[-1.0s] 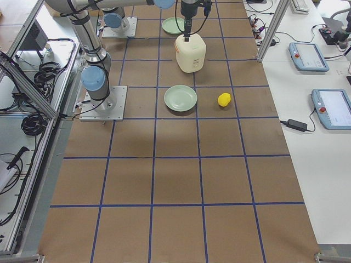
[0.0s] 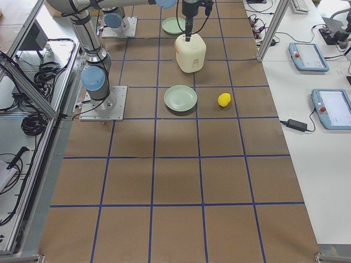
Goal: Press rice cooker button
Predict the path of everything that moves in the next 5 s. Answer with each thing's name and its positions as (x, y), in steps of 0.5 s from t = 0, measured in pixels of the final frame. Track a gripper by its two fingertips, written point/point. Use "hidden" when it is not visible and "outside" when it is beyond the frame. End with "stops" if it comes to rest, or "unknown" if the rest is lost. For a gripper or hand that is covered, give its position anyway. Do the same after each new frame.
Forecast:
robot gripper: (187, 41)/(188, 41) (189, 41)/(190, 41) (192, 40)/(193, 40) (196, 39)/(197, 39) (197, 42)/(198, 42) (196, 43)/(197, 43) (196, 44)/(197, 44) (195, 45)/(196, 45) stops

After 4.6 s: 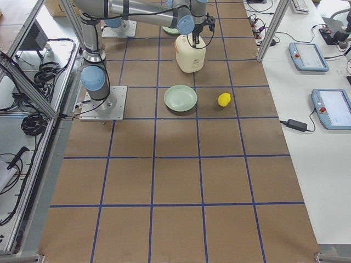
cream rice cooker lid: (190, 43) (190, 42) (190, 42) (189, 36) (188, 31) (186, 27) (184, 24) stops
robot gripper: (194, 48)/(195, 48) (194, 47)/(195, 47) (194, 46)/(195, 46) (196, 41)/(197, 41) (197, 37)/(198, 37) (196, 37)/(197, 37) (195, 37)/(196, 37) (195, 39)/(196, 39) (195, 40)/(196, 40) (194, 42)/(195, 42) (194, 44)/(195, 44)

